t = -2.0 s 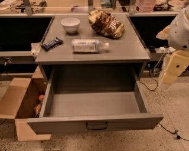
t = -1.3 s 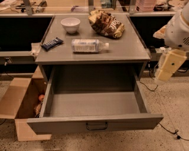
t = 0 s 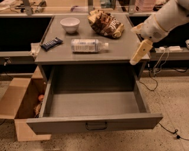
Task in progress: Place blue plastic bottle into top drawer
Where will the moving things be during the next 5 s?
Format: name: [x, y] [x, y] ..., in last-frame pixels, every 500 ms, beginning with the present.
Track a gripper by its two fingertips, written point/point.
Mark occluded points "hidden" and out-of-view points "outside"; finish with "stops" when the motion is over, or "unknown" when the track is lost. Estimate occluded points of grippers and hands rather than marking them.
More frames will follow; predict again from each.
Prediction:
clear plastic bottle with blue label: [89, 46] [89, 46] [89, 46] [89, 46] [89, 46] [89, 46] [89, 46] [88, 46] [85, 46] [81, 43] [76, 40]
robot gripper: [131, 30]/[132, 63] [122, 27]/[123, 60] [113, 25]/[112, 57] [108, 28]/[105, 57] [104, 32]/[100, 57] [103, 32]/[97, 56] [101, 33]/[94, 55] [96, 36]/[90, 54] [89, 42]/[87, 52] [85, 38]/[83, 49] [81, 35]/[79, 46]

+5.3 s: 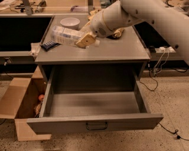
clear plastic bottle with blue label: [73, 38] [75, 46] [84, 61] [90, 75] [91, 76] [95, 81] [98, 86] [100, 89] [101, 90] stops
robot gripper: [79, 33]/[76, 45] [80, 40]/[78, 52] [88, 56]/[86, 68] [94, 70]/[91, 81] [94, 71]/[92, 82] [98, 77]/[96, 87] [102, 82]/[99, 91] [104, 85]/[101, 94] [105, 86]/[102, 95] stops

